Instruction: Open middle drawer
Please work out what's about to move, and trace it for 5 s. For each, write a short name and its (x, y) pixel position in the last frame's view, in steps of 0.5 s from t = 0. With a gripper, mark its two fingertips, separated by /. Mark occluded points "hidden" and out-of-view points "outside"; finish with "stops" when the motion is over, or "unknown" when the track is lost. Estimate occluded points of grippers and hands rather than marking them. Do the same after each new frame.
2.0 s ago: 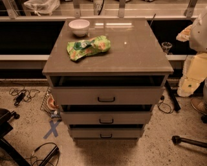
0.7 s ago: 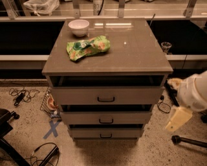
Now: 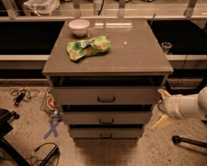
grey middle drawer with black handle: (106, 115) (106, 115) (106, 115) (106, 115) (106, 115) (106, 115) (106, 115) (106, 118) (106, 121) (106, 123) (106, 124)
white robot gripper with yellow fingers: (158, 90)/(151, 129) (151, 97)/(143, 135) (144, 104)/(134, 141) (137, 106)/(129, 141) (130, 108)/(123, 141) (126, 107)/(120, 135) (124, 108)/(119, 129) (126, 113)/(123, 125) (126, 119)/(125, 127) (127, 124)/(125, 132) (127, 126)/(126, 133)

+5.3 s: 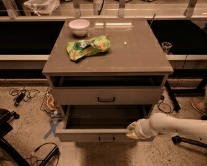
grey middle drawer with black handle: (106, 125) (106, 125) (106, 126) (106, 128) stops
white robot gripper with yellow fingers: (127, 128)/(126, 135) (127, 128)/(127, 135) (128, 130)/(128, 138) (129, 134)/(129, 141) (130, 137)/(130, 144) (130, 137)/(130, 144) (132, 132)/(129, 149) (136, 124)/(130, 158) (136, 122)/(130, 159) (141, 123)/(137, 146) (140, 122)/(139, 129)

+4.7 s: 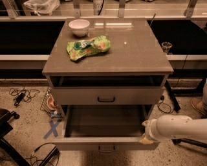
grey middle drawer with black handle: (106, 129) (106, 129) (106, 129) (106, 129) (106, 130) (106, 131) (106, 132) (107, 136) (107, 138) (107, 140) (107, 140)
white robot gripper with yellow fingers: (142, 124)/(140, 141) (139, 121)/(138, 127) (137, 117)/(136, 120) (137, 116)/(137, 119) (136, 121)/(135, 124) (133, 128)/(133, 131) (131, 135)/(130, 137) (131, 138)/(131, 141) (131, 143)/(130, 147) (130, 147)/(130, 150) (130, 147)/(129, 150)

